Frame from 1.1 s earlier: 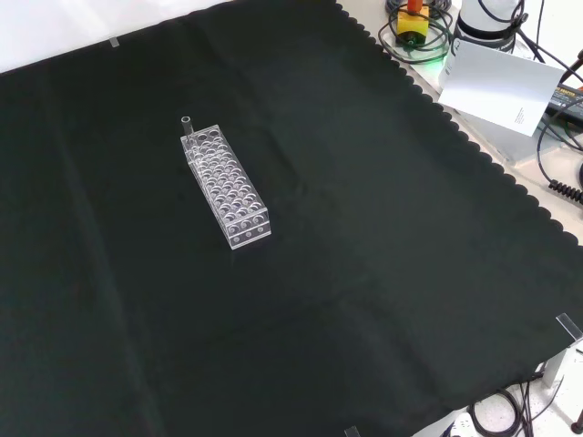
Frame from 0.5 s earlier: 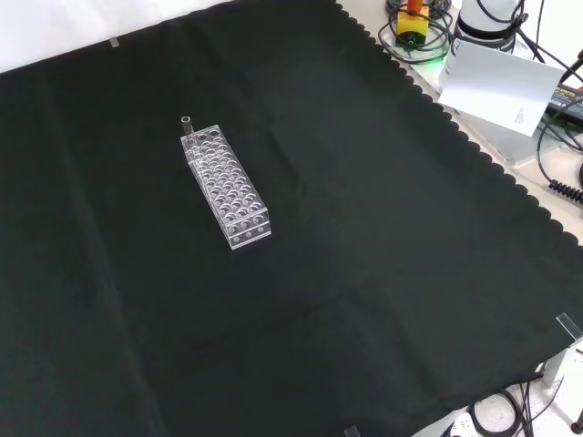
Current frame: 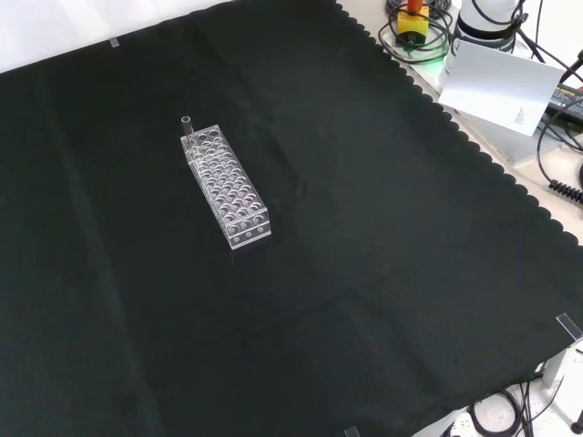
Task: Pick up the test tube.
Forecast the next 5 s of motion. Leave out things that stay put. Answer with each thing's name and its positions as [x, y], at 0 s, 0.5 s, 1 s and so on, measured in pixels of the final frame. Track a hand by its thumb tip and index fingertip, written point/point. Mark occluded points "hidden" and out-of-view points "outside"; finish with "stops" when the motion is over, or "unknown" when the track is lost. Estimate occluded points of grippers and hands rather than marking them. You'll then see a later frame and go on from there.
white five-fingered robot hand: outside outside outside outside [225, 73]/[145, 62] [224, 96]/[149, 90] [225, 112]/[157, 109] [225, 119]/[162, 118] [218, 123]/[157, 121] [214, 128]/[159, 127] [211, 130]/[176, 128]

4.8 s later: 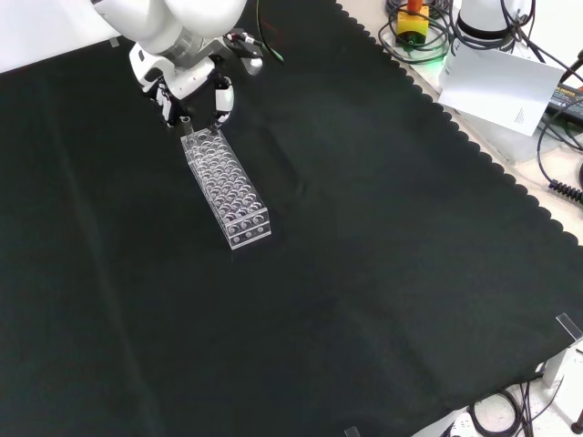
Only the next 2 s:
clear test tube: [189, 142] [198, 140] [191, 142] [181, 124] [172, 106]
white five-fingered robot hand: [214, 130]/[171, 129] [206, 129]/[183, 127] [198, 129]/[173, 129] [190, 110]/[164, 110] [182, 91]/[156, 91]

